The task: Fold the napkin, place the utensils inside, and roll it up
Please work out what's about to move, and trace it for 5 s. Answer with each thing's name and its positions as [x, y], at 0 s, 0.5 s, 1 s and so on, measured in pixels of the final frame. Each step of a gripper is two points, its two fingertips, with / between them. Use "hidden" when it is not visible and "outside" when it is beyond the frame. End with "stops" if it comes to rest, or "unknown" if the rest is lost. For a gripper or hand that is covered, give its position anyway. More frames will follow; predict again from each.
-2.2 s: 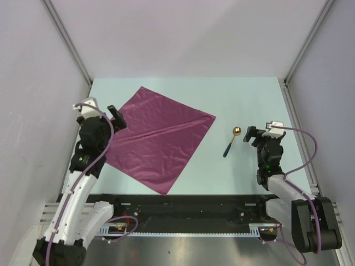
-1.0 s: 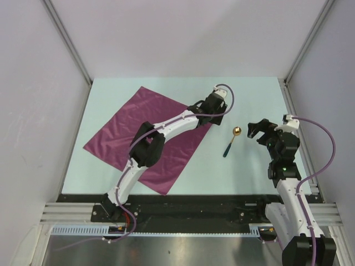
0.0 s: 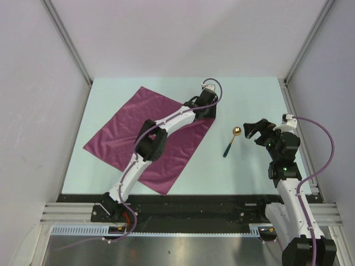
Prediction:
maroon cloth napkin: [151, 139] [151, 139] [151, 139] [151, 139] [151, 139] [149, 139] [144, 141] [138, 143] [135, 144] [133, 144] [131, 143]
robot's left gripper: [210, 114]/[215, 114] [210, 116]/[215, 116] [211, 117]/[216, 118] [211, 119]/[216, 120] [213, 121]/[213, 121] [207, 120]/[207, 120] [157, 115]/[157, 115] [114, 132]/[114, 132] [99, 138]/[99, 138] [95, 143]/[95, 143] [89, 145]/[89, 145]
robot's right gripper: [245, 124]/[260, 129] [245, 124]/[259, 129] [244, 123]/[258, 129] [243, 122]/[256, 128] [243, 121]/[256, 128] [244, 122]/[256, 128] [244, 121]/[256, 128] [242, 118]/[254, 125] [240, 113]/[253, 119] [229, 117]/[242, 122] [215, 125]/[228, 128]

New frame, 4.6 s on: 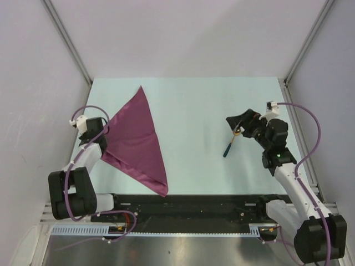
robot's left gripper: [95, 143]/[95, 143] [89, 144]/[89, 144] [88, 146]/[91, 144] [80, 147]/[92, 133] [109, 112]/[124, 103] [141, 120]/[155, 114] [142, 118]/[154, 111] [143, 116]/[152, 110] [127, 117]/[141, 110] [83, 148]/[91, 138] [85, 156]/[91, 149]
robot's right gripper: [227, 118]/[240, 122] [215, 125]/[228, 128] [209, 129]/[223, 131] [197, 141]/[211, 141] [169, 180]/[177, 177] [160, 180]/[165, 179] [159, 181]/[160, 181] [161, 185]/[162, 185] [160, 177]/[167, 176] [185, 143]/[192, 144] [188, 141]/[194, 142]

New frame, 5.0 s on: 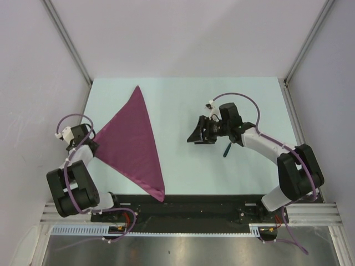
robot's left gripper: [85, 157]/[91, 149] [86, 157]/[91, 150] [87, 155]/[90, 151] [88, 151]/[88, 151] [86, 150]/[86, 150] [84, 147]/[84, 147] [83, 147]/[83, 147] [82, 145]/[83, 144] [76, 152]/[85, 136] [85, 133]/[98, 118] [99, 116]/[116, 110]
robot's right gripper: [188, 140]/[194, 142] [188, 140]/[195, 142] [185, 145]/[191, 146] [181, 148]/[188, 150] [177, 152]/[184, 153] [174, 153]/[181, 154] [171, 157]/[179, 158] [169, 165]/[176, 164] [166, 185]/[173, 183] [199, 149]/[210, 149] [224, 149]/[233, 151]

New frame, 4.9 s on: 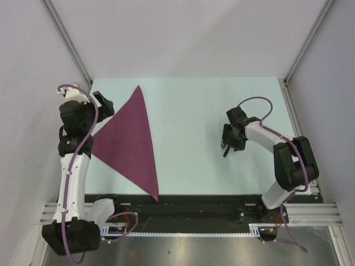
gold spoon with dark handle: [232, 142] [231, 142] [178, 143] [145, 144] [141, 144] stops
robot's left gripper: [93, 110]/[111, 102] [99, 117]/[117, 111] [99, 117]/[117, 112] [100, 118]/[118, 113] [101, 119]/[119, 113] [102, 119]/[120, 114] [102, 118]/[120, 113] [102, 119]/[120, 113] [103, 119]/[120, 114] [104, 119]/[122, 113] [106, 118]/[123, 113]
robot's right gripper: [223, 148]/[234, 150] [225, 149]/[229, 150] [197, 148]/[199, 148] [146, 156]/[148, 156] [143, 153]/[145, 153] [144, 151]/[145, 151] [137, 150]/[145, 149] [152, 165]/[160, 163] [155, 191]/[162, 192] [155, 195]/[161, 197] [156, 198]/[162, 200]

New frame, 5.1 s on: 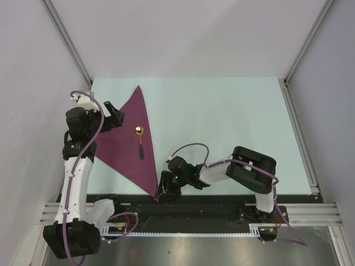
maroon cloth napkin: [127, 144] [127, 144] [127, 144] [127, 143] [126, 139] [126, 136] stops
robot's right gripper: [155, 198]/[161, 200] [154, 198]/[159, 200] [157, 199]/[157, 199] [155, 194]/[155, 194] [151, 164]/[151, 164] [148, 144]/[148, 144] [139, 134]/[139, 134] [142, 131]/[142, 131] [139, 131]/[139, 131] [139, 130]/[139, 130] [141, 127]/[148, 127]

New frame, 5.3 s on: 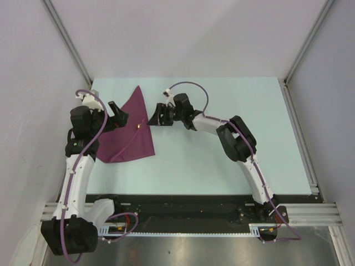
maroon cloth napkin: [125, 135] [125, 135] [125, 135] [128, 135] [137, 140] [142, 147] stops
gold spoon with dark handle: [140, 140] [140, 140] [140, 140] [143, 142] [148, 150] [150, 161] stops
robot's right gripper: [147, 124]/[155, 125] [146, 131]/[153, 131] [147, 133]/[150, 133] [150, 133]/[150, 133] [163, 145]/[163, 145] [161, 157]/[167, 160] [187, 120]/[194, 123] [185, 111]/[190, 113] [185, 107]/[189, 109] [188, 108]/[188, 108] [183, 113]/[183, 113]

